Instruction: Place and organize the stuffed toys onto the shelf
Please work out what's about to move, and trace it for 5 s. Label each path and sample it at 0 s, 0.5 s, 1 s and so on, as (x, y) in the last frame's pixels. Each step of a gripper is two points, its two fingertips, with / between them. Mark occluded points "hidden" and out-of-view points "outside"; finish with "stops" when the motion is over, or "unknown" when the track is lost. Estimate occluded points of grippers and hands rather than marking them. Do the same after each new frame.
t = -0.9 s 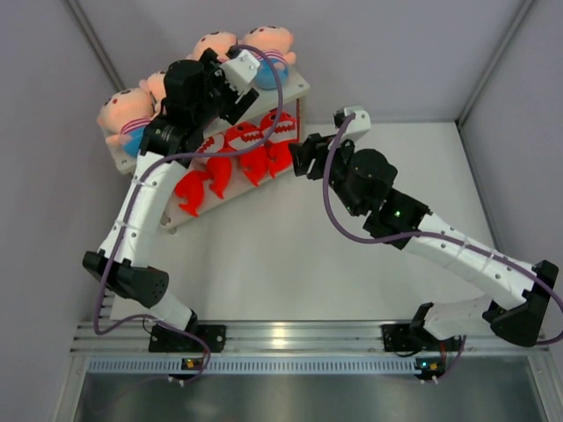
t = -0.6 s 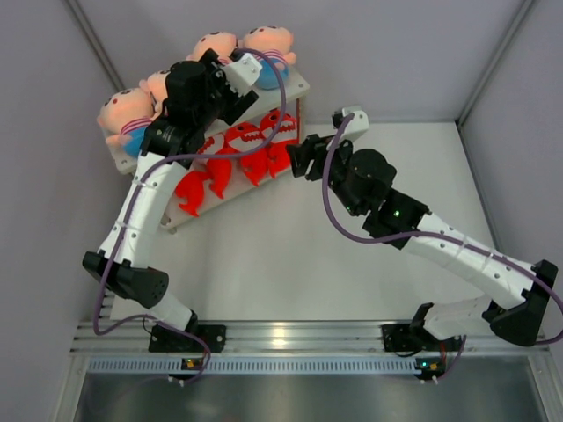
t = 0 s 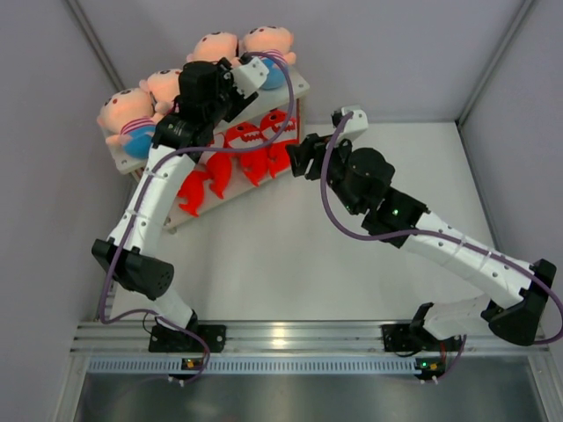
pink plush doll with blue pants: (219, 65) (220, 65) (220, 65) (220, 65) (220, 65) (220, 65) (221, 65) (226, 67) (233, 69) stops
robot's left gripper: (221, 80)/(237, 97) (230, 88)/(233, 91) (236, 90)/(236, 90) (228, 75)/(246, 94) (215, 72)/(235, 95) (220, 77)/(232, 91) (228, 84)/(228, 84) (234, 84)/(234, 84) (243, 87)/(243, 87) (225, 75)/(246, 97) (197, 66)/(231, 92)
robot's right gripper: (288, 143)/(309, 139) (295, 141)/(316, 137) (297, 143)/(318, 139) (299, 143)/(320, 139) (299, 143)/(319, 140) (299, 146)/(320, 143) stops

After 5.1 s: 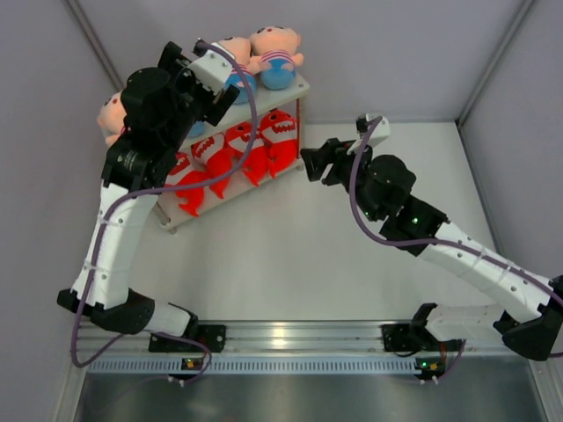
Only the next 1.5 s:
robot's left gripper: (183, 63)/(220, 88) (35, 156)/(89, 153) (73, 258)/(111, 246) (104, 278)/(139, 270)
robot's right gripper: (304, 148)/(325, 145) (343, 168)/(367, 169) (384, 185)/(410, 194) (386, 198)/(415, 205)

